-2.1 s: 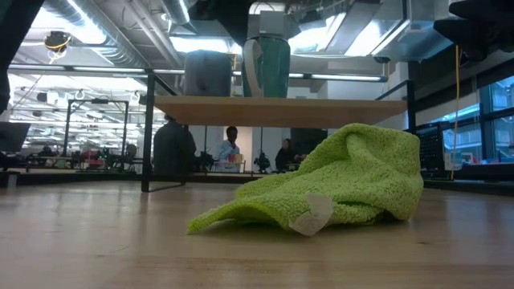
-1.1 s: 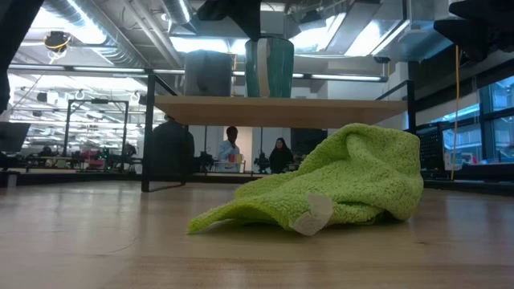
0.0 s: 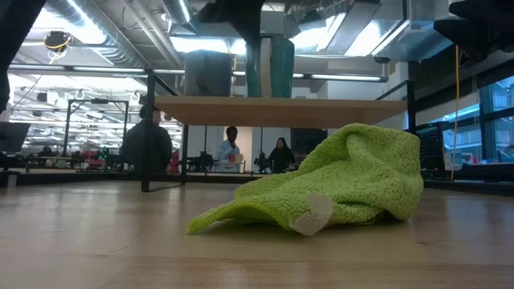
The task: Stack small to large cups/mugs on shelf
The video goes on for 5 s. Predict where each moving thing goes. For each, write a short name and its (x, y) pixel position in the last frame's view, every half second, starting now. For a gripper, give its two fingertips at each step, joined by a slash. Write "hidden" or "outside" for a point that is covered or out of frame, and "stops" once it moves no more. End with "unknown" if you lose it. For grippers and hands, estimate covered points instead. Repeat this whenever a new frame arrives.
right gripper: (434, 26)/(449, 9) (434, 26)/(449, 9) (434, 26)/(449, 9) (435, 5)/(452, 0) outside outside outside outside outside outside outside

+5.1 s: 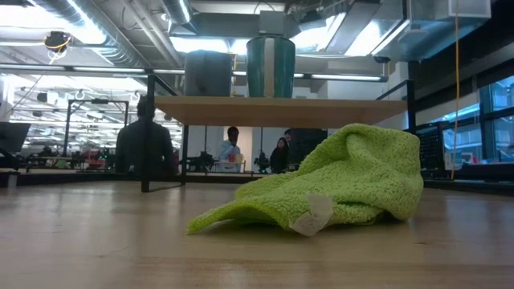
tall pink faceted cup: hidden hidden hidden (498, 47) (359, 30) (344, 38) (353, 53) (353, 43) (331, 24) (346, 50) (352, 54)
right gripper: outside outside outside outside (348, 14)/(357, 18) (359, 22)/(368, 26) (366, 35)/(375, 39) (368, 27)/(377, 30) (346, 10)/(355, 13) (360, 34)/(369, 37) (365, 35)/(374, 37)

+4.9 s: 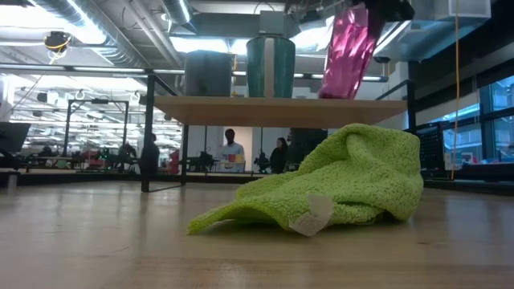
tall pink faceted cup: (350, 53) (358, 59) (360, 57) (362, 55) (360, 54) (356, 55) (356, 55) (355, 55) (351, 55) (346, 56) (343, 56)
right gripper: (365, 36)/(373, 39) (368, 32)/(376, 32) (368, 35)/(376, 36) (369, 38)/(376, 39) (366, 32)/(374, 32) (365, 25)/(375, 24) (382, 37)/(389, 38) (393, 48)/(398, 49) (383, 49)/(387, 51) (372, 51)/(376, 53) (371, 53)/(375, 56)

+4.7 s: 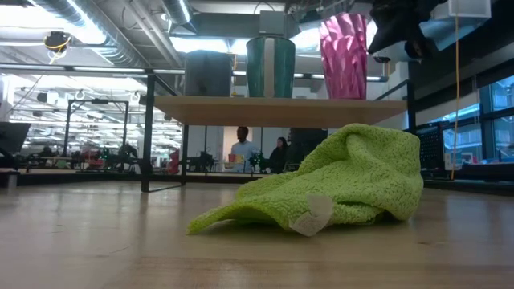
left gripper: outside outside outside outside outside outside (75, 20)/(81, 22) (86, 56)/(92, 58) (95, 85)/(102, 87) (97, 91)/(104, 92) (97, 91)/(104, 92)
right gripper: (368, 51)/(372, 54) (373, 55)/(377, 57) (358, 22)/(363, 24) outside outside outside (445, 23)/(451, 22) (442, 44)/(448, 42) (432, 67)/(438, 65) (429, 73)/(436, 71) (429, 75)/(435, 73)

